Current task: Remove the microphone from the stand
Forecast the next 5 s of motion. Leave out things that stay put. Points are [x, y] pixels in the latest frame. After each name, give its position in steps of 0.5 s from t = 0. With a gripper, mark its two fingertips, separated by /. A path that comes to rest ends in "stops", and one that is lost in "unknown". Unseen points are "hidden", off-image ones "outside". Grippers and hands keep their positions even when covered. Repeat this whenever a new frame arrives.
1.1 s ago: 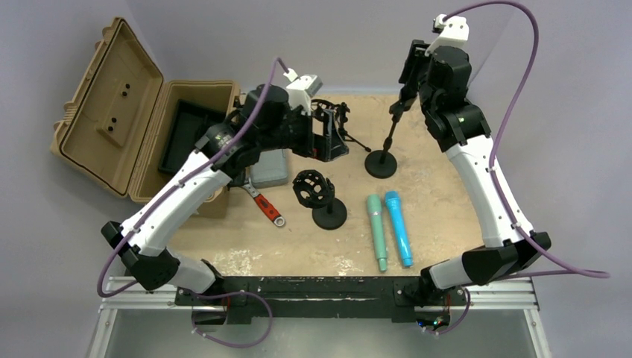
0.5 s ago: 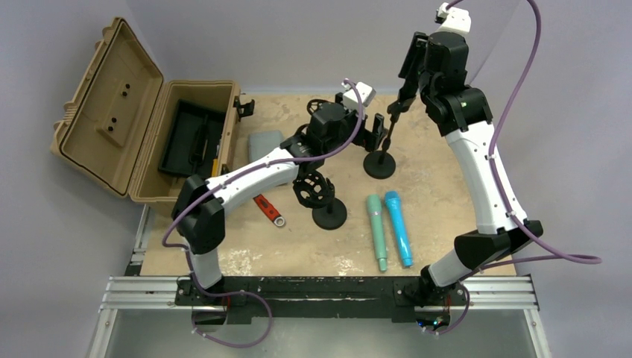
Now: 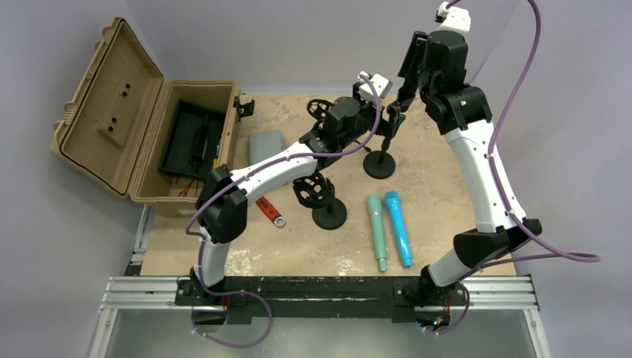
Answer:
black microphone with silver head: [416, 80] [416, 80] [423, 81] [428, 99] [433, 146] [433, 197] [432, 219] [438, 231] [452, 236] [464, 241] [466, 241]
robot's left gripper: [381, 102]/[404, 116] [393, 104]/[402, 109] [394, 110]/[401, 116] [391, 110]/[403, 120] [373, 117]/[395, 132] [313, 148]/[337, 162] [299, 151]/[323, 161] [300, 146]/[325, 157] [297, 142]/[322, 152] [301, 142]/[326, 153] [305, 141]/[329, 151]
robot's right gripper: [408, 59]/[426, 64] [407, 60]/[425, 64] [414, 59]/[432, 64] [426, 84]/[444, 89] [441, 136]/[457, 141] [426, 177]/[442, 180] [420, 202]/[422, 202] [424, 184]/[445, 193] [423, 129]/[448, 142] [432, 148]/[455, 162] [414, 122]/[435, 136]

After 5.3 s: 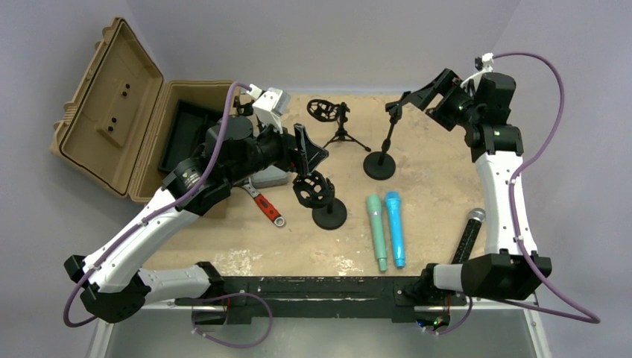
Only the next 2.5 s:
robot's left gripper: [302, 141]/[326, 151] [297, 141]/[321, 151] [294, 141]/[318, 150] [282, 133]/[309, 140] [221, 112]/[252, 115] [195, 109]/[228, 109]
robot's right gripper: [409, 96]/[427, 110] [398, 105]/[407, 113] [393, 129]/[402, 136] [390, 121]/[409, 129] [390, 105]/[419, 107] [412, 102]/[445, 102]

